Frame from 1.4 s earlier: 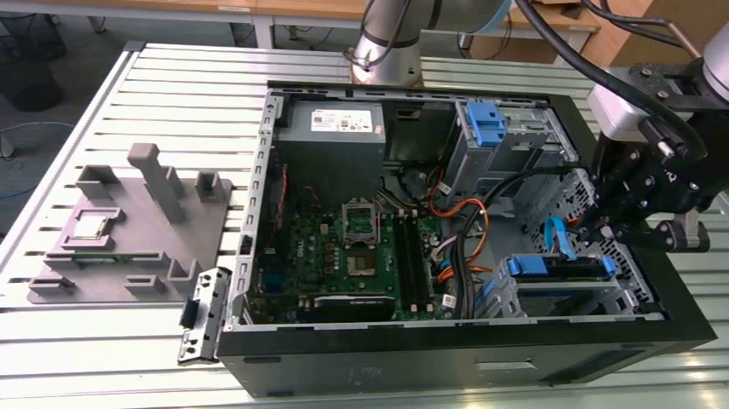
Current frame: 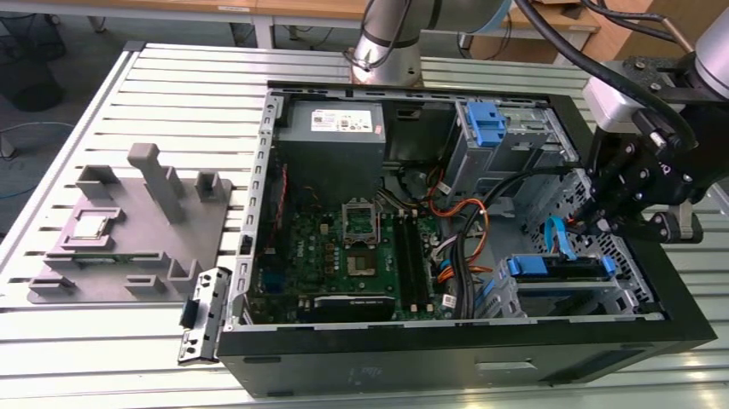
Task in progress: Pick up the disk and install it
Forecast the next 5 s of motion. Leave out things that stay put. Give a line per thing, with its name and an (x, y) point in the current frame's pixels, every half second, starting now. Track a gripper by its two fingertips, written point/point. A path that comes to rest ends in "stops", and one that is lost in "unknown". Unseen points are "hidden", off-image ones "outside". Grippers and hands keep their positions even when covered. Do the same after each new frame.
gripper: (591, 217)/(596, 229) (591, 216)/(596, 229) (589, 214)/(595, 226) (588, 211)/(593, 224) (587, 209)/(592, 221) (586, 209)/(591, 221) (587, 208)/(592, 220) (589, 207)/(595, 219) (594, 206)/(599, 218) (598, 205)/(603, 217) (603, 205)/(608, 217)

